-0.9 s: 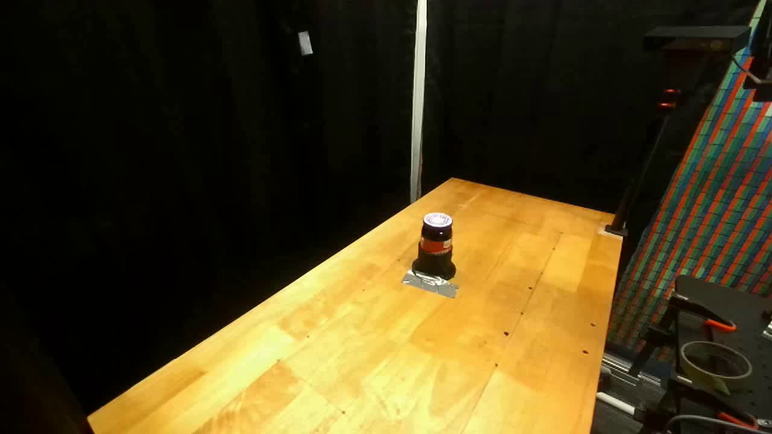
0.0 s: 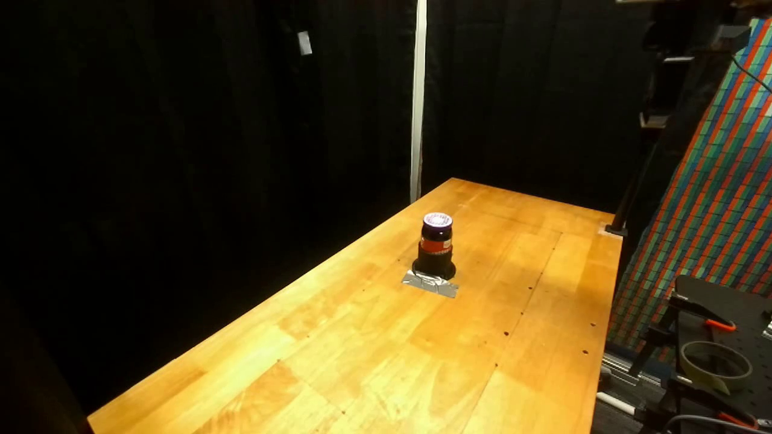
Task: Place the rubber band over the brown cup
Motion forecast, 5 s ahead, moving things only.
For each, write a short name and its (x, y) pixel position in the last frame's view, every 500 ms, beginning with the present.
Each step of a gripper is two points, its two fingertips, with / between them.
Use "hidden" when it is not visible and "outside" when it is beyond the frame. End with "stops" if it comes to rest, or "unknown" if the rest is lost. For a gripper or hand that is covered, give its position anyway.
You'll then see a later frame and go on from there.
thin rubber band: (648, 135) (536, 190) (460, 214) (432, 217) (431, 218) (432, 221) (433, 224) (425, 226) (427, 228) (440, 230) (446, 229)
gripper: (648, 124)/(650, 138) (539, 182)/(534, 198) (466, 205)/(458, 220) (435, 215)/(425, 230) (434, 212)/(423, 227) (440, 214)/(431, 231) (439, 219)/(429, 238) (432, 217)/(419, 235) (437, 219)/(424, 238) (451, 222)/(440, 241) (458, 221)/(450, 240)

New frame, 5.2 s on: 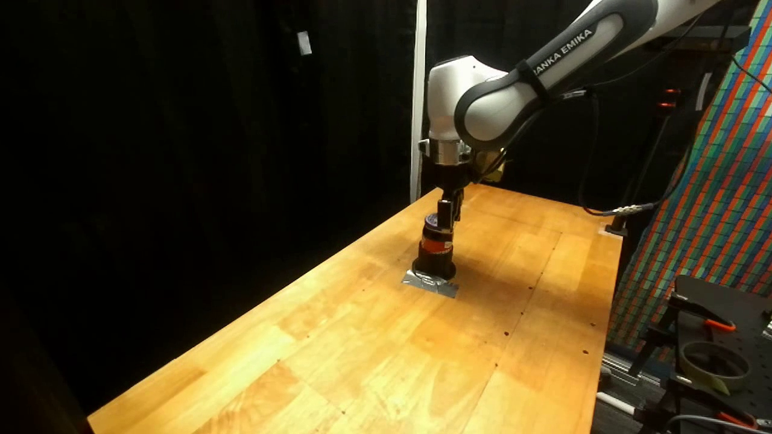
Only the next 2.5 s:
gripper: (456, 220)/(448, 239) (456, 223)/(450, 245) (472, 223)/(469, 237) (482, 228)/(482, 231) (483, 214)/(481, 217) (495, 232)/(489, 245)

